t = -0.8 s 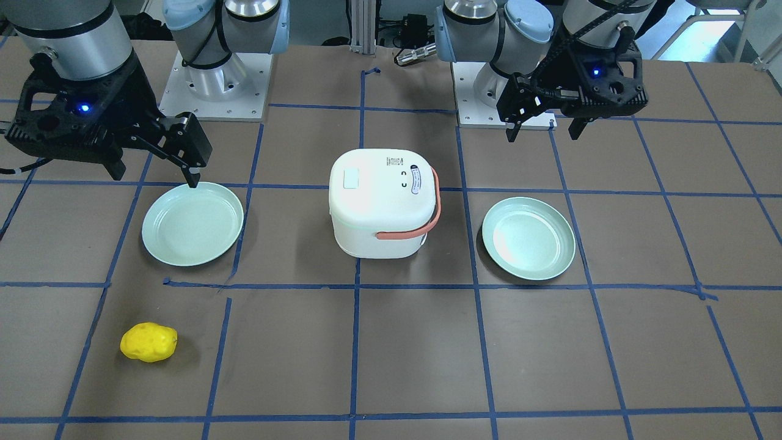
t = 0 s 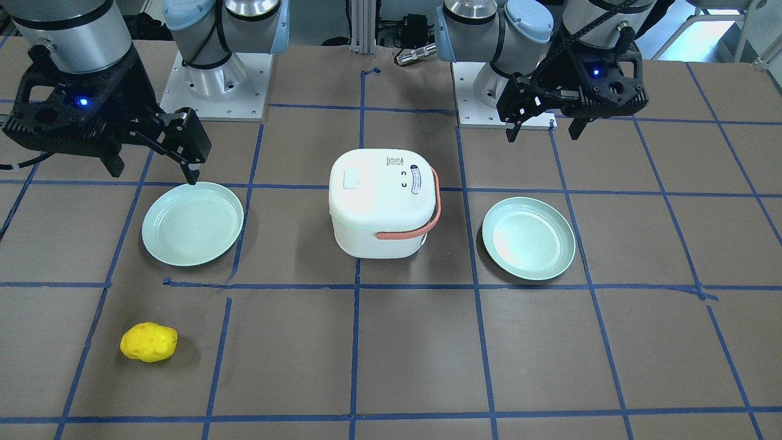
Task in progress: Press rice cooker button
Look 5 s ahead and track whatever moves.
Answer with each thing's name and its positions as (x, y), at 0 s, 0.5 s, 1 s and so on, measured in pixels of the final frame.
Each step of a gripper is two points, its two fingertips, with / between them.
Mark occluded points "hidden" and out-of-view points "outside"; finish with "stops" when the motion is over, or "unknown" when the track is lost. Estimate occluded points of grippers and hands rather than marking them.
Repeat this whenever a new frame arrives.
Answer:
robot's right gripper: (191, 180)/(122, 172) (194, 176)/(124, 167) (197, 174)/(129, 165) (219, 173)/(164, 169) (269, 178)/(254, 176) (318, 191)/(317, 191) (340, 193)/(340, 193) (343, 186)/(343, 186) (346, 184)/(346, 184) stops

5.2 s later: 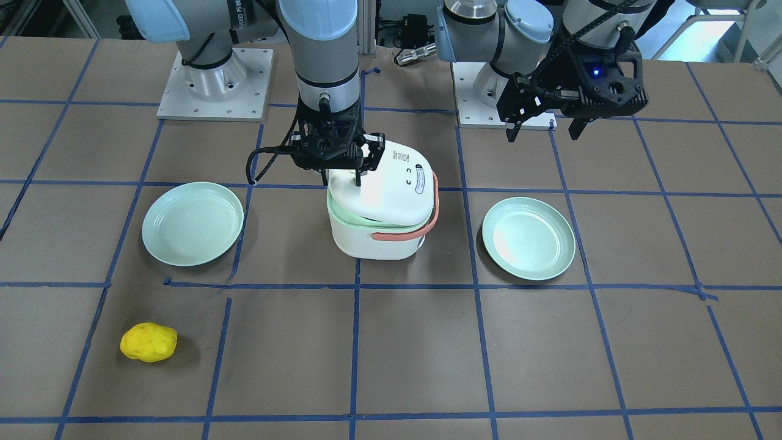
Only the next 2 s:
white rice cooker lid: (384, 182) (409, 162) (419, 159) (427, 158) (434, 156)
robot's right gripper: (353, 184)/(326, 183) (323, 181)/(265, 180) (252, 175)/(185, 175) (222, 174)/(152, 174) (223, 174)/(154, 174)

